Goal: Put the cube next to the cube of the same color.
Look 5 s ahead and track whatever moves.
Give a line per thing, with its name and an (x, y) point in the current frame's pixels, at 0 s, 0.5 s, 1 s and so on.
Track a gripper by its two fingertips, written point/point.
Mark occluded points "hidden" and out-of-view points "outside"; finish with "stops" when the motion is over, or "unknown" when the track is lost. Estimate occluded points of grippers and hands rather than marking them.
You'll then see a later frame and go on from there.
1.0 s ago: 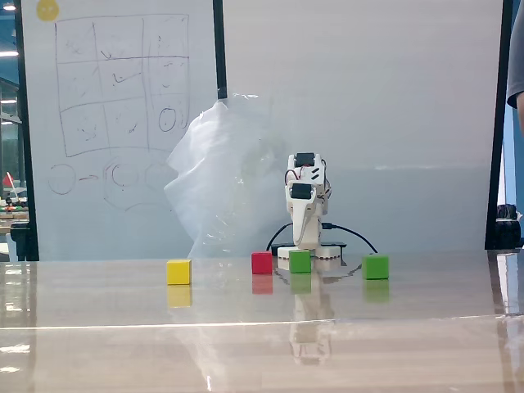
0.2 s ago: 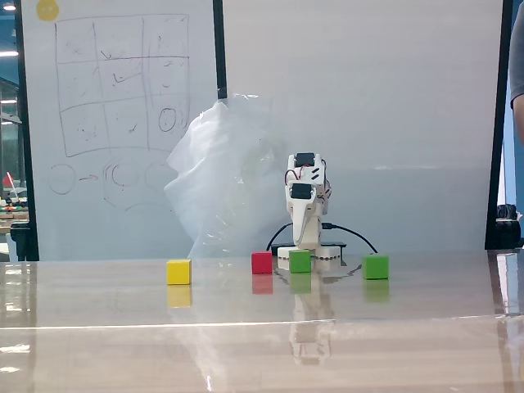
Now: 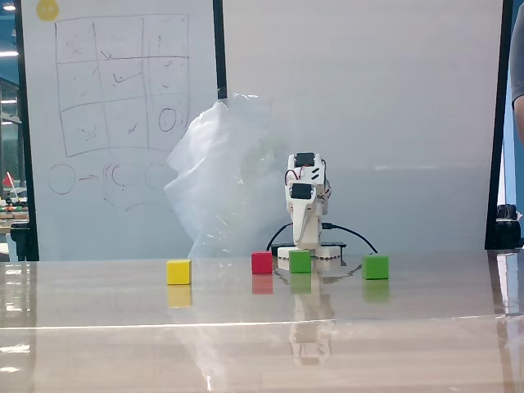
green cube: (300, 261) (300, 261) (300, 261) (300, 261) (300, 261) (300, 261) (319, 245) (338, 228) (353, 219) (350, 237) (347, 250)
white robot gripper: (297, 244)/(299, 244) (297, 244)/(299, 244) (296, 234)/(297, 235) (295, 246)/(297, 245) (295, 258)/(297, 255) (295, 270)/(297, 265) (315, 253)/(316, 250) (336, 236)/(334, 234) (352, 227)/(348, 226) (350, 245)/(346, 244) (347, 260)/(343, 258)

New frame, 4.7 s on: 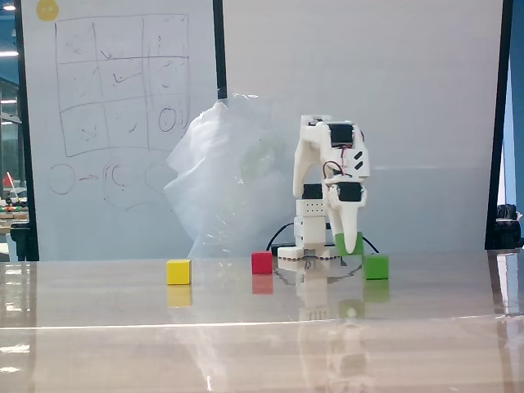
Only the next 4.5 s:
green cube: (349, 244) (345, 255) (343, 264) (344, 269) stops
white robot gripper: (350, 253)/(345, 251) (346, 264)/(342, 262) (343, 265)/(338, 263) (339, 235)/(330, 238) (318, 173)/(314, 183) (306, 210)/(306, 215) (297, 241)/(299, 242) stops

